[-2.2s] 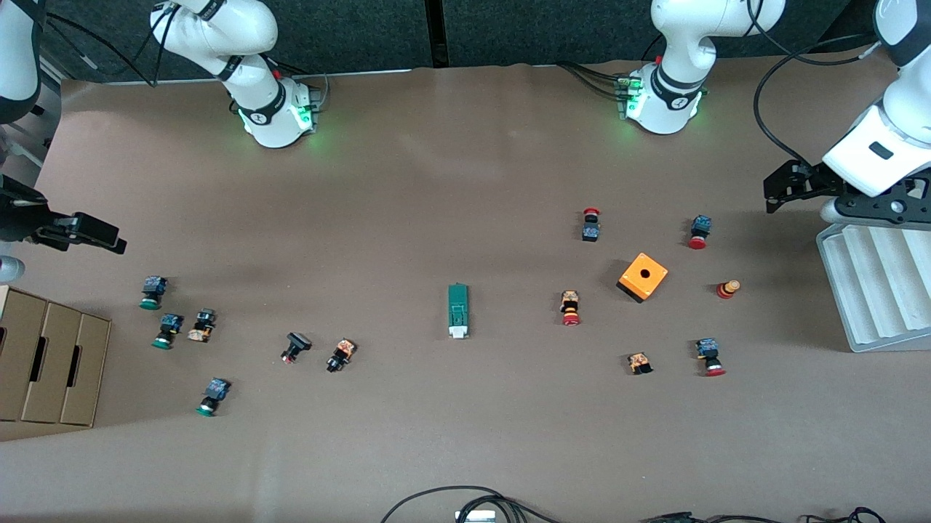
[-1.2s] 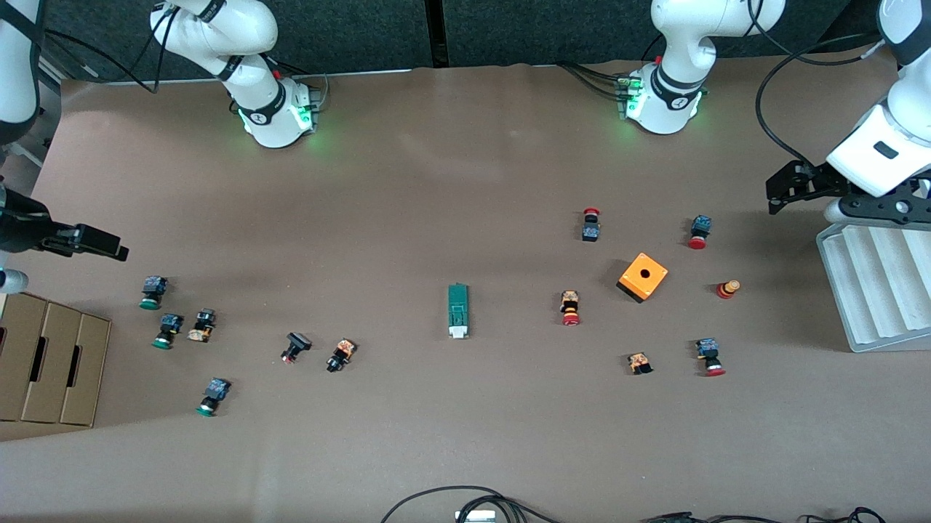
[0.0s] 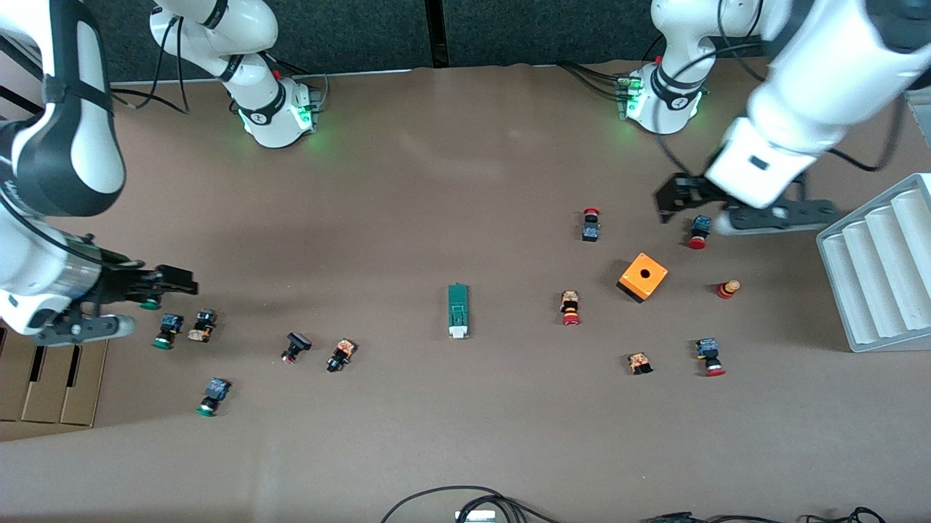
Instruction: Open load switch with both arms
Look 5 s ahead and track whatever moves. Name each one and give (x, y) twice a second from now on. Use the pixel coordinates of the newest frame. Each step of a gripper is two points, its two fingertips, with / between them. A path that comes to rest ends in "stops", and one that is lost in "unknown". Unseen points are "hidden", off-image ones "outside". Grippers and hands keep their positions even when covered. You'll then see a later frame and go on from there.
robot's left gripper: (662, 220)/(719, 215) (563, 235)/(616, 226) (492, 239)/(539, 226) (449, 251)/(491, 238) (433, 264)/(473, 255) (436, 280)/(472, 276) (442, 285)/(476, 281) (443, 294)/(475, 292) (445, 292)/(473, 290) stops
robot's right gripper: (151, 298)/(197, 290) (201, 306)/(246, 295) (192, 314)/(236, 304) (187, 318)/(231, 309) (187, 310)/(232, 300) (194, 304)/(239, 292) (194, 304)/(239, 292) (195, 305)/(240, 293) (241, 311)/(284, 297) (304, 320)/(343, 299) (347, 332)/(380, 305)

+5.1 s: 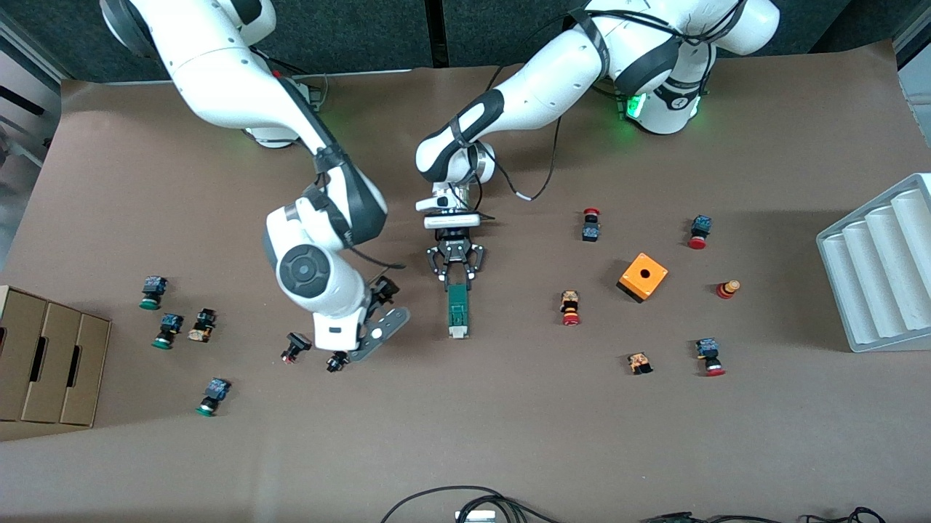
robot's right gripper: (356, 329)/(388, 301) (380, 340)/(406, 306) (410, 349)/(429, 313) (437, 362)/(448, 325) (450, 359)/(459, 323) (452, 358)/(460, 324) (454, 356)/(461, 324) (456, 351)/(462, 323) (458, 347)/(462, 324) stops

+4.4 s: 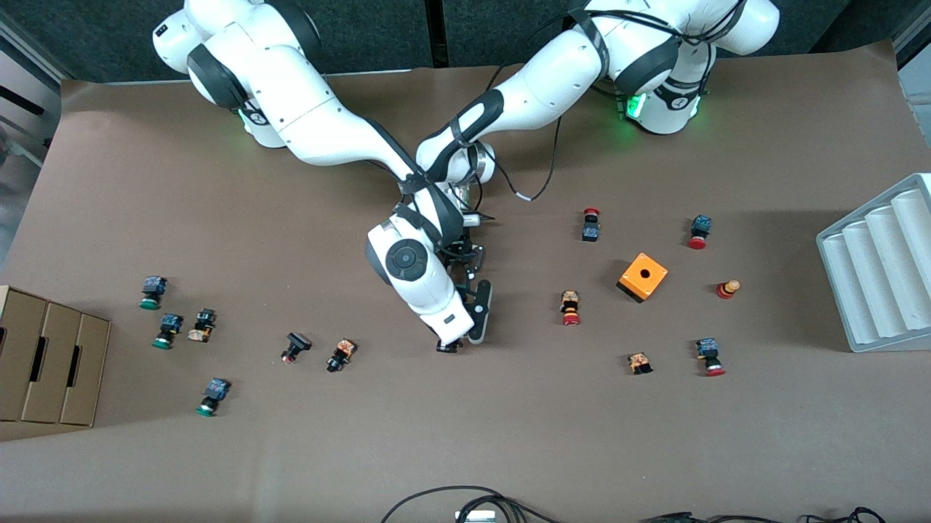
robot's right gripper: (458, 345)/(462, 324) (459, 343)/(462, 324) (459, 342)/(462, 325) (458, 342)/(461, 326) (457, 340)/(460, 325) (456, 339)/(459, 324) (455, 335)/(458, 320) (455, 331)/(457, 316) (454, 326)/(456, 311) stops

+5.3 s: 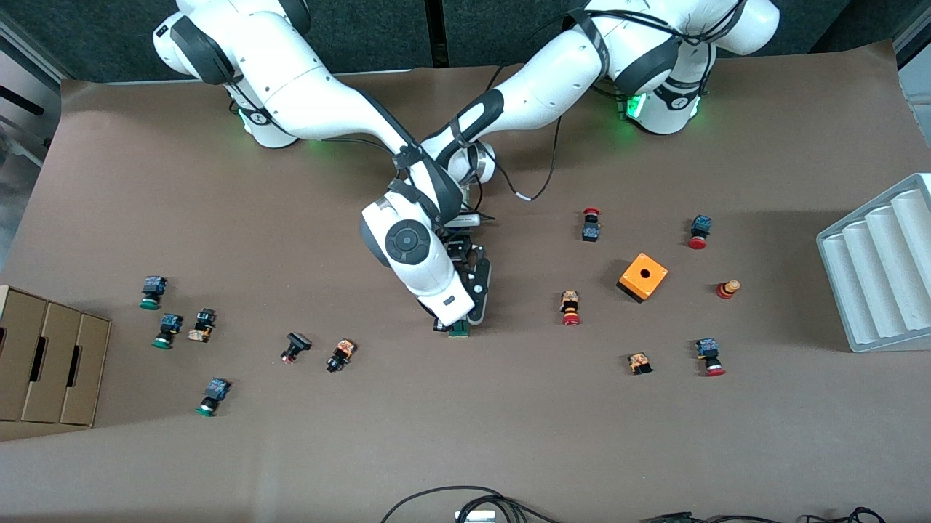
robot's right gripper: (453, 319)/(456, 304) (453, 318)/(457, 303) (455, 315)/(458, 299) (454, 310)/(457, 295) (454, 306)/(457, 291) (454, 302)/(457, 287) stops

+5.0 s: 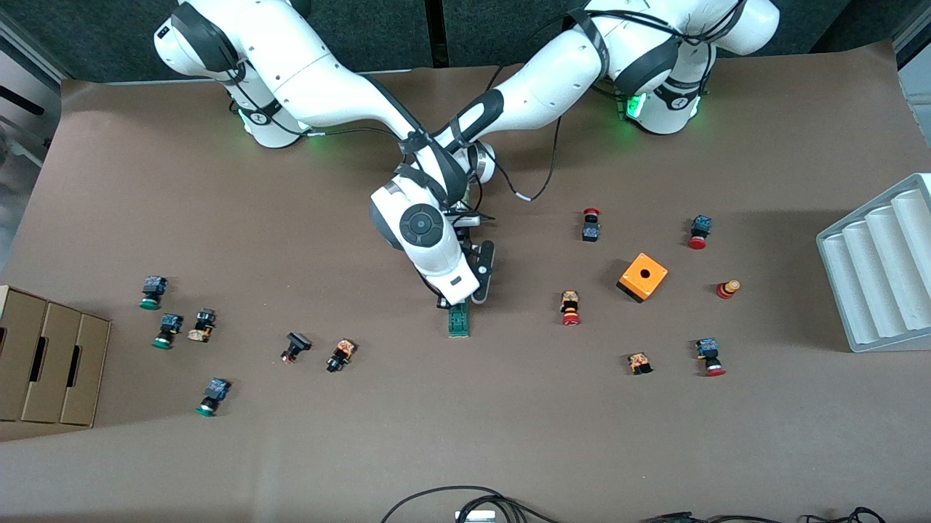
robot's left gripper: (448, 294)/(467, 292) (448, 294)/(467, 292) (448, 294)/(467, 292) (448, 294)/(467, 292) (448, 294)/(467, 292) (448, 294)/(467, 292) (444, 294)/(467, 292) (435, 291)/(471, 289) (434, 290)/(470, 288) (430, 273)/(465, 267) (430, 259)/(466, 251)
robot's right gripper: (454, 297)/(457, 282) (454, 297)/(457, 282) (454, 297)/(457, 282) (454, 297)/(457, 282) (453, 305)/(460, 273) (454, 307)/(462, 270) (450, 306)/(465, 269) (443, 305)/(470, 271) (417, 316)/(451, 285) (387, 300)/(424, 270) (316, 299)/(357, 274)

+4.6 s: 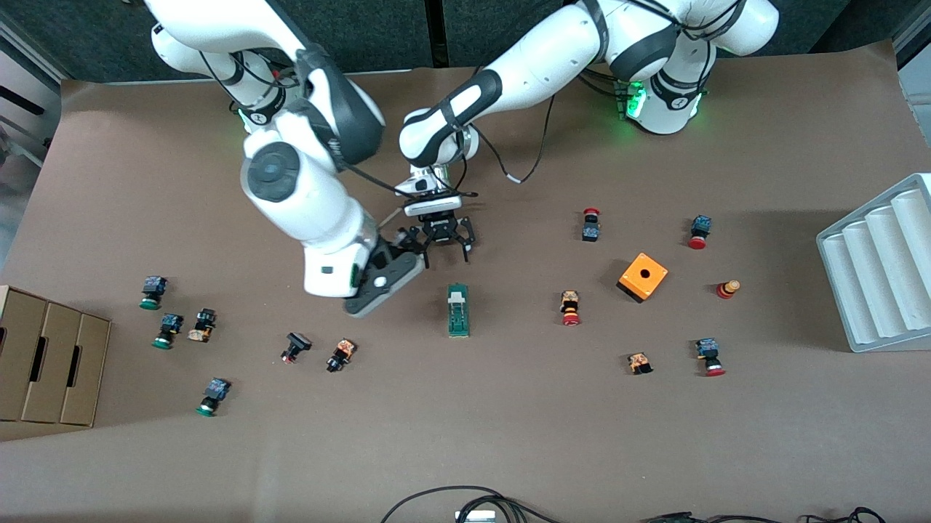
robot's left gripper: (429, 270)/(465, 264) (432, 258)/(467, 249) (452, 243)/(482, 237) (470, 220)/(491, 220) (500, 223)/(525, 238) (538, 241)/(579, 265) (599, 245)/(652, 264) (663, 241)/(725, 254) (727, 241)/(791, 246) (783, 239)/(842, 234) (769, 223)/(827, 219)
robot's right gripper: (376, 299)/(415, 269) (302, 302)/(342, 278) (240, 311)/(279, 295) (172, 320)/(220, 304) (119, 294)/(171, 281) (77, 264)/(130, 256) (89, 266)/(141, 268) (58, 253)/(111, 255) (69, 239)/(121, 241) (74, 239)/(126, 240) (88, 242)/(140, 242)

